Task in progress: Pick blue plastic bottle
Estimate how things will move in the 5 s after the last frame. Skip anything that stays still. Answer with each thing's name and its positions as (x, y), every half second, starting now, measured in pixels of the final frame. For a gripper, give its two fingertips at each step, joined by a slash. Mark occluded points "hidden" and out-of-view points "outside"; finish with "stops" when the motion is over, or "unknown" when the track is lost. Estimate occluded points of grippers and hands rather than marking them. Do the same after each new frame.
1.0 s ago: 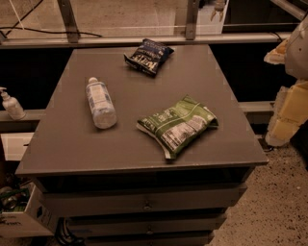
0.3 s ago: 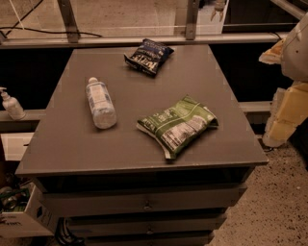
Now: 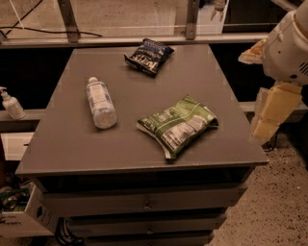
robot gripper: (239, 59)/(254, 143) (193, 60)/(219, 138) (149, 61)/(180, 135) (143, 59)/(177, 132) (125, 53)/(167, 120) (96, 53)/(148, 108) (70, 59)/(132, 104) (67, 62)/(133, 103) (60, 73)/(135, 99) (60, 82)/(134, 95) (61, 91)/(133, 90)

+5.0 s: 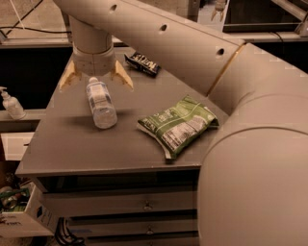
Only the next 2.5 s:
clear plastic bottle with blue label: (101, 104) (101, 104) (103, 104) (99, 101) (86, 96) (59, 82)
robot gripper: (61, 91)/(133, 90) (67, 99)/(130, 95) (81, 106)/(124, 102) (87, 107)/(116, 105) (73, 102)/(103, 99) (42, 86)/(79, 88)

